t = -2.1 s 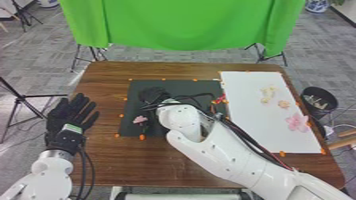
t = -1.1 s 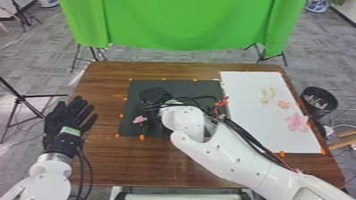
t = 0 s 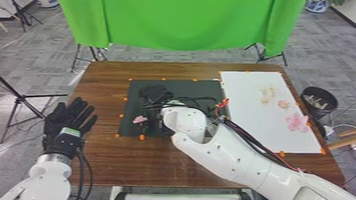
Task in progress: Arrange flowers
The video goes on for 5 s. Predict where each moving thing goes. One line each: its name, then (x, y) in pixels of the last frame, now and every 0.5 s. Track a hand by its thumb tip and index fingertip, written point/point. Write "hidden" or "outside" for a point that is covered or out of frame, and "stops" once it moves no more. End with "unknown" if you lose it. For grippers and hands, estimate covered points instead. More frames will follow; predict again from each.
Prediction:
large pink flower: (297, 123) (297, 123) (297, 123) hidden (297, 123) (298, 123) (287, 121) (220, 109) (167, 109) (163, 116) (163, 117)
left hand: (62, 103)/(79, 98) (62, 104)/(78, 99) (60, 105)/(77, 99) (52, 105)/(69, 99) (48, 107)/(65, 101) (49, 110)/(67, 103) (49, 112)/(67, 106) stops
right hand: (152, 107)/(143, 100) (153, 107)/(140, 95) (156, 106)/(142, 92) (238, 98)/(225, 93) (302, 111)/(289, 107) (305, 124)/(296, 124) (292, 122)/(287, 119) (227, 108)/(221, 106) (173, 108)/(168, 105) (168, 115)/(163, 111) (173, 113)/(165, 110)

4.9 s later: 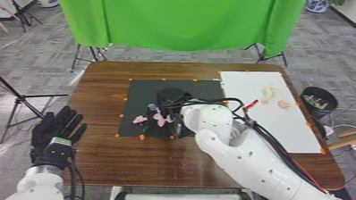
small cream daisy: (265, 101) hidden (265, 101) hidden hidden hidden hidden hidden (188, 138) stops
left hand: (50, 113)/(67, 107) (49, 114)/(66, 108) (42, 113)/(59, 106) (40, 113)/(57, 106) (38, 113)/(56, 106) (37, 113)/(55, 105) (40, 111)/(59, 103) (41, 110)/(60, 102) (42, 109)/(60, 102) (38, 111)/(57, 103) (41, 111)/(60, 103)
right hand: (169, 116)/(162, 112) (192, 101)/(180, 101) (273, 96)/(261, 97) (271, 101)/(263, 99) (270, 107)/(265, 102) (258, 105)/(251, 101) (209, 98)/(203, 95) (193, 105)/(186, 101) (187, 117)/(180, 111) (193, 122)/(187, 121) (193, 136)/(186, 135)

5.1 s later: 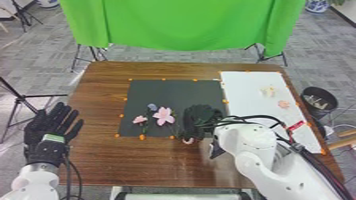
small cream daisy: (188, 140) (188, 141) (186, 133) hidden hidden hidden (181, 113) stops
peach flower: (284, 104) (284, 104) (284, 104) (284, 104) (284, 104) (284, 104) (284, 104) (284, 104) (284, 104) hidden (292, 108)
left hand: (42, 111)/(61, 103) (44, 112)/(62, 105) (44, 114)/(63, 106) (46, 114)/(64, 106) (46, 114)/(65, 107) (45, 115)/(64, 108) (44, 117)/(62, 109) (46, 121)/(63, 113) (47, 124)/(65, 117) (50, 125)/(68, 117) (51, 125)/(68, 118)
right hand: (192, 139)/(186, 138) (192, 143)/(186, 139) (191, 135)/(185, 131) (188, 114)/(182, 110) (206, 113)/(198, 109) (241, 109)/(232, 105) (277, 104)/(266, 100) (292, 107)/(281, 105) (285, 107)/(277, 106) (282, 104)/(275, 101) (296, 102)/(288, 99)

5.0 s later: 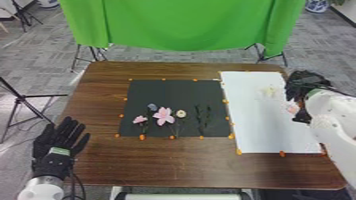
peach flower: (292, 108) (291, 108) (288, 112) (283, 114) (232, 102) (203, 102) (198, 105) (197, 109) stops
left hand: (51, 125)/(68, 118) (52, 125)/(70, 118) (54, 127)/(72, 120) (54, 124)/(72, 117) (55, 121)/(73, 114) (56, 116)/(75, 109) (56, 115)/(74, 108) (55, 115)/(74, 108) (55, 118)/(73, 110) (54, 120)/(72, 113) (53, 121)/(71, 114)
right hand: (296, 102)/(288, 99) (305, 116)/(298, 113) (293, 117)/(289, 112) (288, 117)/(282, 112) (236, 103)/(231, 99) (209, 104)/(204, 99) (209, 107)/(203, 99) (207, 108)/(201, 98) (207, 110)/(201, 103) (211, 111)/(205, 105) (234, 102)/(223, 100)

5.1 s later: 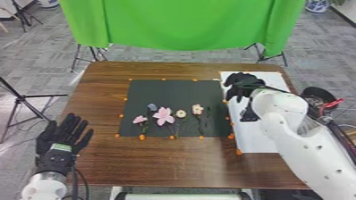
large cream-white flower: hidden hidden hidden hidden (231, 102) (218, 115) (216, 121) stops
left hand: (53, 122)/(71, 114) (60, 117)/(78, 110) (68, 113)/(85, 106) (65, 113)/(82, 106) (61, 113)/(79, 106) (62, 112)/(80, 106) (60, 112)/(77, 105) (55, 106)/(74, 98) (45, 94)/(66, 86) (37, 91)/(56, 82) (35, 90)/(55, 81)
right hand: (239, 101)/(227, 98) (256, 100)/(246, 99) (274, 99)/(266, 100) (257, 102)/(250, 102) (241, 106)/(234, 103) (224, 117)/(218, 114) (223, 119)/(212, 114) (245, 95)/(222, 82) (265, 54)/(251, 53) (267, 53)/(251, 53) (264, 52)/(248, 55)

